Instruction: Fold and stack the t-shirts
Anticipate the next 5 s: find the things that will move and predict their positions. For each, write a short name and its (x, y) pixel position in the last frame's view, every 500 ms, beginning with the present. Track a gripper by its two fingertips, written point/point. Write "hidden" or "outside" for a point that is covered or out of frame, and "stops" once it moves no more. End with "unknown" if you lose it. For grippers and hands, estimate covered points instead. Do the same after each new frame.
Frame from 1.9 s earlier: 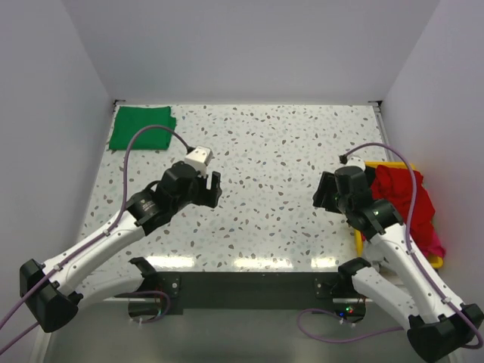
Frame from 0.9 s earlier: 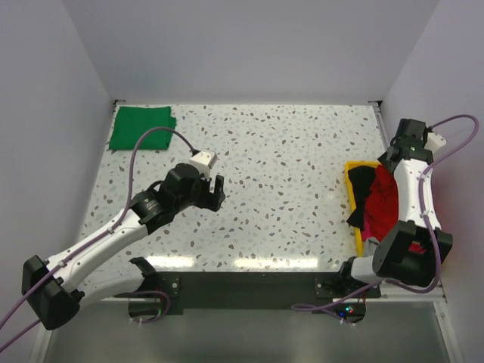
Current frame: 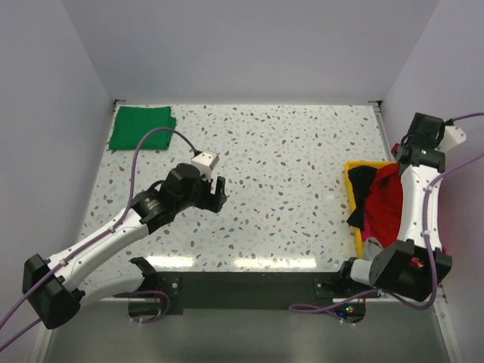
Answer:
red t-shirt: (399, 200) (389, 165) (302, 143) (241, 125) (275, 146) (287, 153) (285, 152) (259, 164) (245, 171) (243, 160) (241, 147)
robot's left gripper: (206, 190)/(226, 198) (206, 190)/(226, 198) (202, 187)/(223, 195) (199, 186)/(221, 193) (213, 197)/(229, 200) (230, 192)/(244, 193) (239, 186)/(239, 186) (190, 181)/(190, 181) (188, 189)/(188, 189) (187, 190)/(187, 190) (161, 153)/(161, 153)
robot's right gripper: (408, 159)/(408, 159) (391, 88)/(391, 88) (290, 62)/(290, 62) (263, 64)/(263, 64) (313, 101)/(319, 104) (308, 140)/(319, 147) (307, 153)/(318, 158) (284, 161)/(296, 163) (261, 171)/(274, 170) (266, 169)/(266, 169) (314, 127)/(314, 127)

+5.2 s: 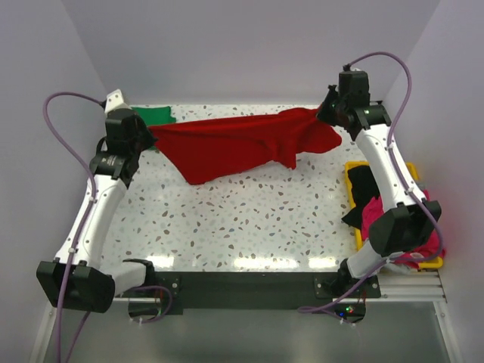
red t-shirt: (240, 141) (242, 153) (241, 172) (238, 185) (237, 183) (234, 180) (241, 179) (247, 178) stops
robot's left gripper: (149, 132)/(149, 132) (153, 140)/(153, 140) (156, 150)/(156, 150) (156, 155)/(156, 155) (157, 154)/(157, 154) (152, 155)/(152, 155) (143, 143)/(143, 143) (154, 153)/(154, 153) (155, 158)/(155, 158) stops
robot's right gripper: (319, 114)/(319, 114) (318, 130)/(318, 130) (308, 124)/(314, 126) (296, 177)/(309, 180) (301, 203)/(313, 207) (312, 181)/(312, 181) (334, 129)/(334, 129) (306, 146)/(320, 150) (290, 176)/(299, 179) (281, 179)/(287, 181) (286, 181)/(286, 181)

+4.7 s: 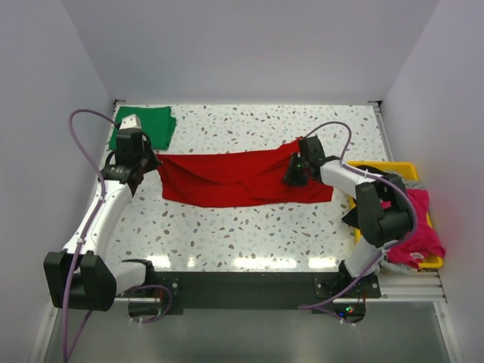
red t-shirt: (247, 177) (245, 177) (247, 171) (247, 168) (234, 165) (237, 64) (237, 106) (244, 158) stops
robot's left gripper: (155, 159)/(155, 159) (152, 156)/(152, 156) (133, 137)/(133, 137) (98, 121)/(98, 121) (143, 82)/(143, 82) (126, 22)/(126, 22) (154, 133)/(154, 133) (156, 189)/(162, 184) (146, 204)/(153, 195) (141, 200)/(149, 192) (144, 192)/(146, 189)
robot's right gripper: (282, 181)/(285, 182) (292, 159)/(292, 159) (348, 111)/(348, 111) (392, 102)/(392, 102) (325, 65)/(325, 65) (342, 14)/(342, 14) (318, 139)/(318, 139) (305, 208)/(314, 213) stops

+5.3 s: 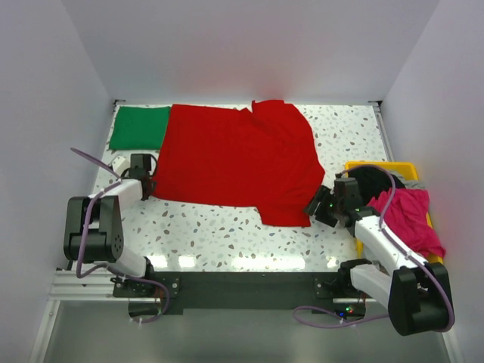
red t-shirt: (244, 159) (244, 159) (244, 159) (244, 159) (243, 158) (242, 161) (241, 170) (242, 178) (243, 173) (244, 169) (244, 167)
robot's left gripper: (145, 191)/(145, 191) (144, 198)/(144, 198) (143, 204)/(147, 199) (144, 200)/(150, 193) (146, 192)/(146, 192) (142, 198)/(142, 198) (135, 208)/(135, 208) (140, 206)/(140, 206) (148, 181)/(148, 181) (150, 174)/(150, 174) (151, 170)/(151, 170)
robot's right gripper: (303, 210)/(315, 217) (303, 215)/(311, 220) (304, 220)/(304, 220) (305, 208)/(305, 208) (306, 203)/(306, 203) (310, 209)/(310, 209) (319, 220)/(319, 220) (317, 216)/(317, 216) (305, 183)/(305, 183) (307, 168)/(307, 168) (316, 164)/(316, 164)

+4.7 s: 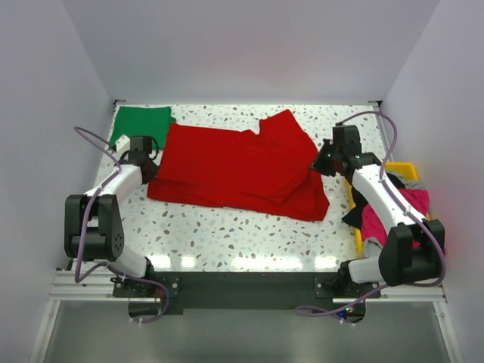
robot's left gripper: (150, 174)/(150, 174) (151, 168)/(151, 168) (153, 168)/(153, 168) (151, 165)/(161, 158) (162, 174)/(173, 166) (170, 178)/(181, 171) stops
robot's right gripper: (310, 167)/(310, 167) (318, 164)/(318, 164) (316, 165)/(316, 165) (314, 158)/(322, 164) (284, 184)/(294, 189) (282, 186)/(291, 191) (277, 186)/(286, 191) (271, 170)/(279, 175) (263, 155)/(272, 160) (279, 163)/(290, 166) (294, 185)/(303, 186)

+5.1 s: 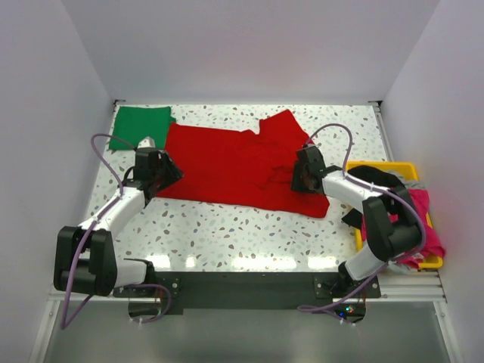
robot's left gripper: (170, 180)/(182, 173) (171, 180)/(182, 173) (171, 179)/(182, 172) (171, 179)/(182, 172) (171, 180)/(182, 173) (171, 180)/(182, 173) (157, 193)/(166, 184) (151, 198)/(159, 188) (152, 199)/(159, 191) (153, 196)/(158, 190) (155, 193)/(155, 193)
robot's right gripper: (293, 187)/(302, 188) (289, 180)/(298, 181) (281, 168)/(289, 169) (269, 164)/(277, 164) (258, 171)/(267, 171) (255, 166)/(259, 166) (276, 178)/(287, 179) (290, 209)/(302, 214) (306, 205)/(317, 212) (307, 212)/(318, 220) (313, 210)/(316, 212)

